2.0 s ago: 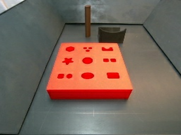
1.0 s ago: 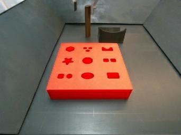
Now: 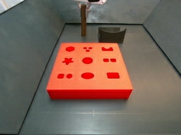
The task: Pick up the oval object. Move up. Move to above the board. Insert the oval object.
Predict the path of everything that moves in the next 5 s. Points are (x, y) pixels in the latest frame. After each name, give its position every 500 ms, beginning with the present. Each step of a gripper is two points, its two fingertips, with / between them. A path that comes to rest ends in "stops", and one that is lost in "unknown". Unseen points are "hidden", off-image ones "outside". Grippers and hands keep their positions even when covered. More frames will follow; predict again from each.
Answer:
brown oval peg: (84, 20) (83, 20) (83, 14) (82, 8) (80, 6) (79, 3) (79, 3) (81, 5) (82, 6) (81, 15) (79, 27)
gripper: (88, 18)/(81, 16) (88, 17)/(81, 16) (87, 12)/(80, 11) outside outside outside outside outside outside outside (88, 24)/(76, 20)

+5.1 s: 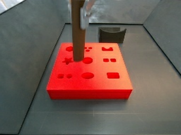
brown oval peg: (78, 30) (78, 36) (78, 42) (84, 41) (89, 43) (90, 47) (91, 49) (91, 49) (92, 50) (90, 51) (89, 53)
gripper: (87, 27)/(76, 22) (83, 44)/(74, 37) (84, 43)/(78, 35) (84, 41)/(83, 33) (94, 43)/(93, 35) (91, 50)/(90, 42) (99, 47)/(97, 40) (98, 49)/(96, 41) (96, 51)/(94, 43) (93, 52)/(92, 43) (92, 53)/(91, 45)

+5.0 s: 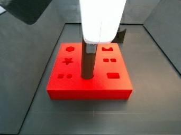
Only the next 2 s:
brown oval peg: (89, 53) (86, 55) (86, 58) (85, 62) (85, 65)
gripper: (92, 53)/(91, 45) (90, 55)/(88, 46) (87, 64)/(86, 55) (87, 65)/(86, 57) (87, 67)/(86, 59)

